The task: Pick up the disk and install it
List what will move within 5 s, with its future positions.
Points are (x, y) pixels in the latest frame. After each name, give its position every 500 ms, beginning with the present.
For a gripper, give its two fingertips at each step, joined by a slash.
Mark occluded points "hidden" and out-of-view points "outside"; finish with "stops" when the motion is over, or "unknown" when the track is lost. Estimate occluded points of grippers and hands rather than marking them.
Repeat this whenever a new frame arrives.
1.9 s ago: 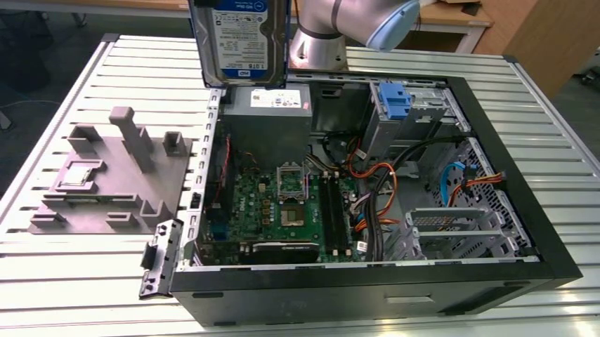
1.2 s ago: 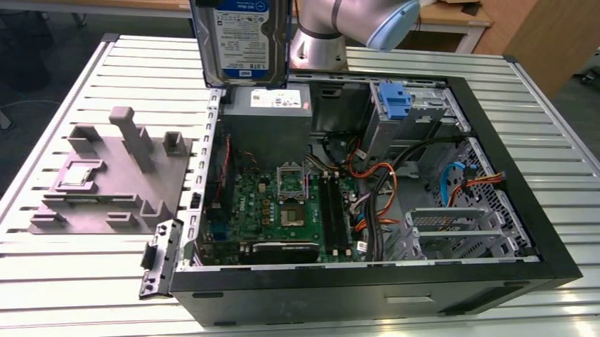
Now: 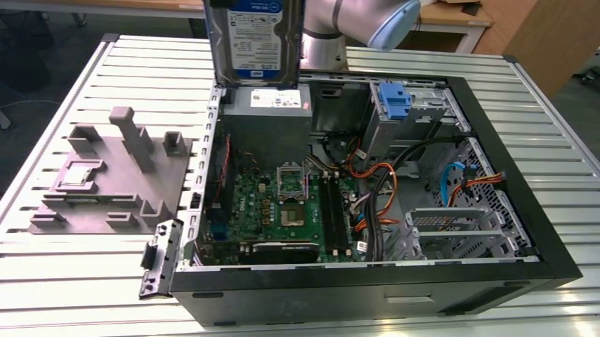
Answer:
hard disk in blue caddy: (255, 27) (270, 30) (278, 37) (281, 46) (299, 48) (317, 50) (319, 51) (321, 53) (321, 55) stops
gripper: outside/(224, 6) outside/(243, 8) (248, 4)/(247, 16) (252, 13)/(251, 26) (272, 17)/(271, 29) (289, 19)/(289, 31) (292, 20)/(293, 33) (293, 23)/(293, 36) (293, 28)/(293, 41) stops

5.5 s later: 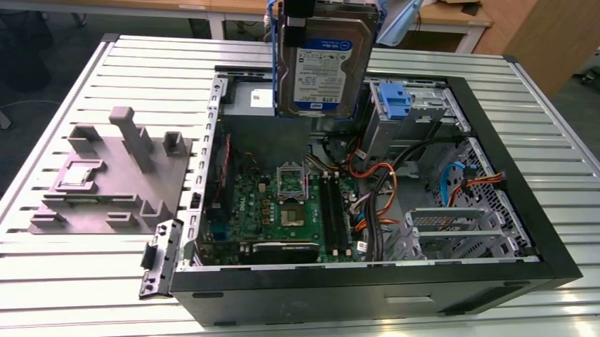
hard disk in blue caddy: (322, 61) (323, 63) (324, 66) (324, 67) (324, 67) (325, 68) (331, 69) (337, 70) (342, 72) (347, 72) (349, 74)
gripper: (294, 31)/(294, 44) (294, 33)/(294, 46) (294, 36)/(294, 50) (294, 37)/(294, 51) (294, 37)/(294, 51) (294, 37)/(294, 51) (295, 40)/(295, 54) (299, 41)/(300, 55) (312, 41)/(313, 56) (318, 42)/(319, 56) (319, 44)/(320, 58)

